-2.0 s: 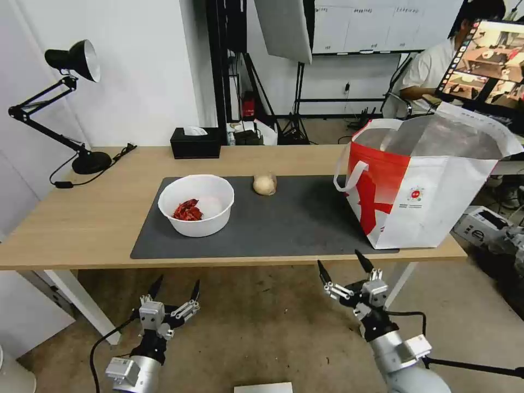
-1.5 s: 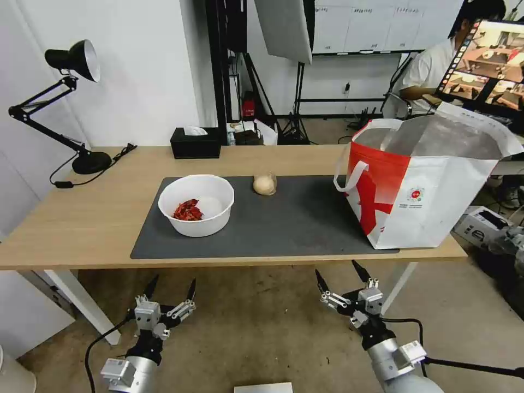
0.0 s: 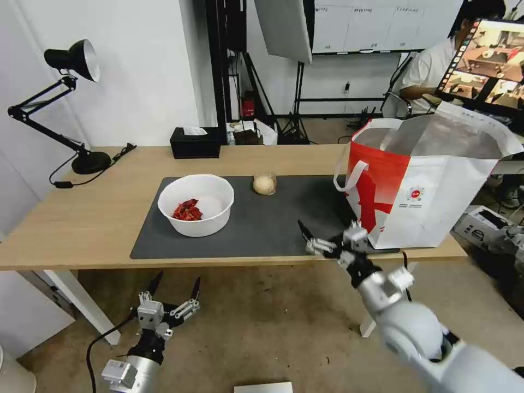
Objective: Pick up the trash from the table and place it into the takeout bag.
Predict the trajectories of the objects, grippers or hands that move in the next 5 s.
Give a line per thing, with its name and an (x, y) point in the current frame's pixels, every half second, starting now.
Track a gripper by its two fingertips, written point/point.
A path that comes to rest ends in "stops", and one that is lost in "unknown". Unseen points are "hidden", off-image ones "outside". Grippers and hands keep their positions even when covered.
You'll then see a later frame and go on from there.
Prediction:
beige crumpled plastic bag: (264, 183) (264, 183) (264, 183) (264, 183) (264, 183) (265, 174) (284, 140) (348, 109) (411, 102) (403, 121) (386, 137)
robot's left gripper: (160, 273)/(199, 279) (152, 273)/(191, 278) (151, 275)/(189, 278) (150, 276)/(188, 279) (148, 275)/(186, 278) (145, 273)/(184, 276) (147, 273)/(186, 275) (149, 271)/(189, 274) (164, 268)/(203, 271) stops
robot's right gripper: (334, 207)/(300, 221) (310, 164)/(281, 170) (286, 168)/(260, 172) (277, 174)/(253, 180) (269, 179)/(252, 184) (267, 180)/(263, 181) (279, 147)/(277, 147) (326, 117)/(324, 117) (418, 108)/(416, 108) (424, 121)/(410, 122) (431, 125)/(391, 128)

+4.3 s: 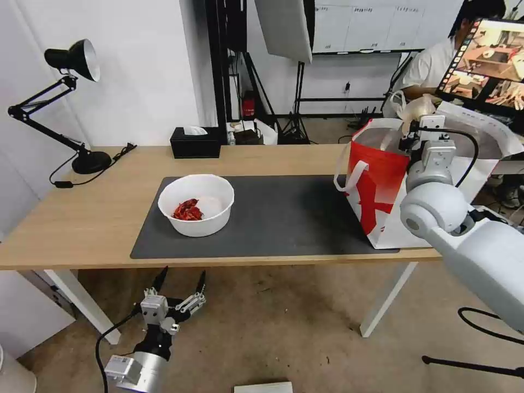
beige crumpled plastic bag: (414, 111) (386, 137) hidden hidden hidden hidden hidden hidden hidden hidden hidden
robot's left gripper: (166, 269)/(205, 272) (163, 269)/(203, 272) (163, 268)/(203, 271) (165, 266)/(205, 269) (150, 268)/(192, 269) (151, 270)/(192, 271) (155, 273)/(196, 274) (156, 275)/(196, 276) (145, 256)/(186, 257) (139, 213)/(173, 208) (147, 201)/(175, 195)
robot's right gripper: (422, 116)/(417, 116) (428, 123)/(398, 125) (433, 128)/(386, 131) (405, 113)/(361, 120) (356, 167)/(321, 178) (358, 225)/(324, 235) (365, 256)/(329, 264) (362, 263)/(327, 270) stops

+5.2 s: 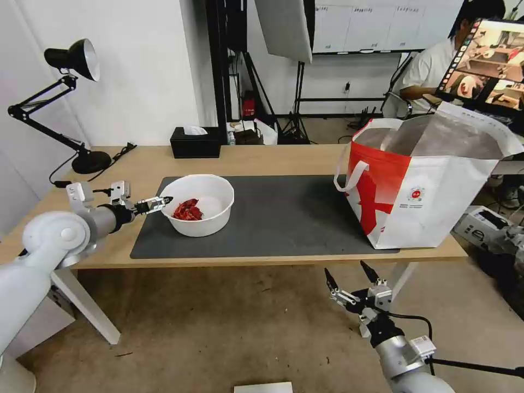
white bowl with red food scraps: (196, 205) (196, 205) (196, 205) (196, 205) (197, 198) (197, 190) (196, 149) (257, 115) (337, 84) (370, 90) (404, 97)
robot's left gripper: (145, 203)/(172, 196) (149, 203)/(176, 196) (151, 207)/(178, 201) (166, 206)/(177, 203) (171, 204)/(171, 204) (171, 193)/(171, 193) (163, 145)/(163, 145) (218, 111)/(218, 111) (289, 79)/(289, 79) (342, 88)/(342, 88) (356, 88)/(356, 88)

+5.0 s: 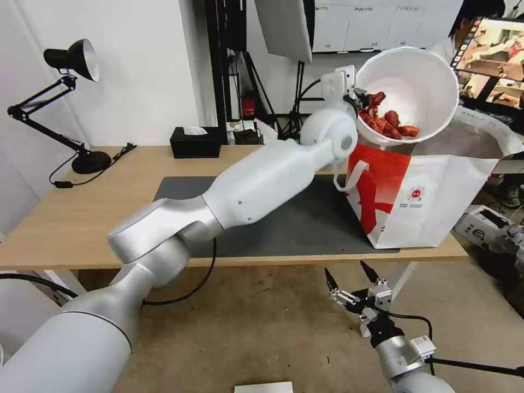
white bowl with red food scraps: (404, 97) (400, 111) (426, 120) (422, 140) hidden hidden hidden hidden hidden hidden hidden
robot's left gripper: (356, 88)/(356, 88) (357, 95)/(357, 95) (383, 105)/(384, 105) (382, 122)/(382, 122) (378, 132)/(382, 133) (369, 128)/(395, 132) (312, 98)/(352, 100) (239, 118)/(277, 122) (168, 157)/(205, 161) (134, 218)/(174, 217) (144, 252)/(180, 254)

